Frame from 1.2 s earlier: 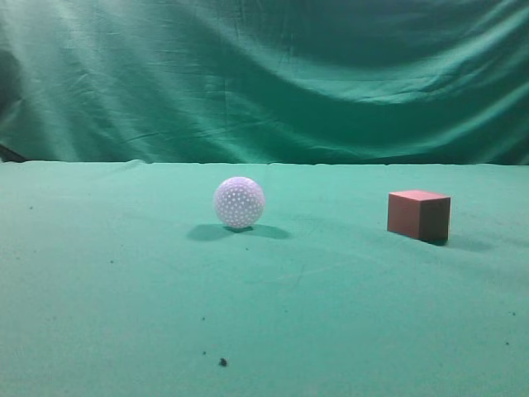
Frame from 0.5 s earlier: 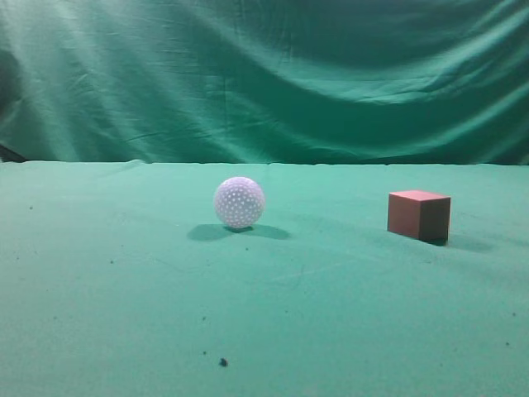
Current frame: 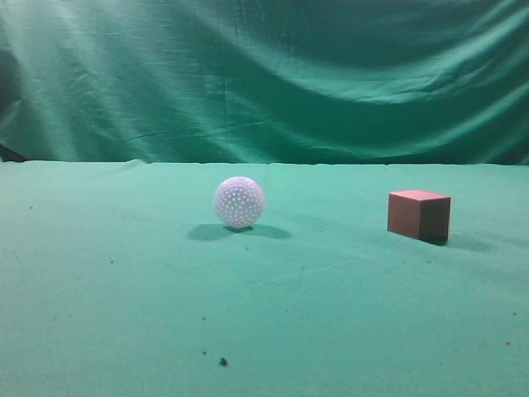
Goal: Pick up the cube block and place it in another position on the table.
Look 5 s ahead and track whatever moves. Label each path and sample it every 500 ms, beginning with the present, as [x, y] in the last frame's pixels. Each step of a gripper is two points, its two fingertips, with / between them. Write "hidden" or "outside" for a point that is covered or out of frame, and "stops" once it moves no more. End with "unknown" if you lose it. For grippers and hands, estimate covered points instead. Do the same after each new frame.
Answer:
red cube block: [419, 215] [419, 215] [419, 215] [419, 215] [419, 215] [410, 163] [405, 145] [403, 170] [400, 182] stops
black robot gripper: outside outside outside [418, 152]/[499, 156] [408, 189]/[479, 187] [397, 161]/[440, 158] [394, 144]/[423, 141] [391, 167]/[422, 162] [408, 120]/[432, 116] outside outside

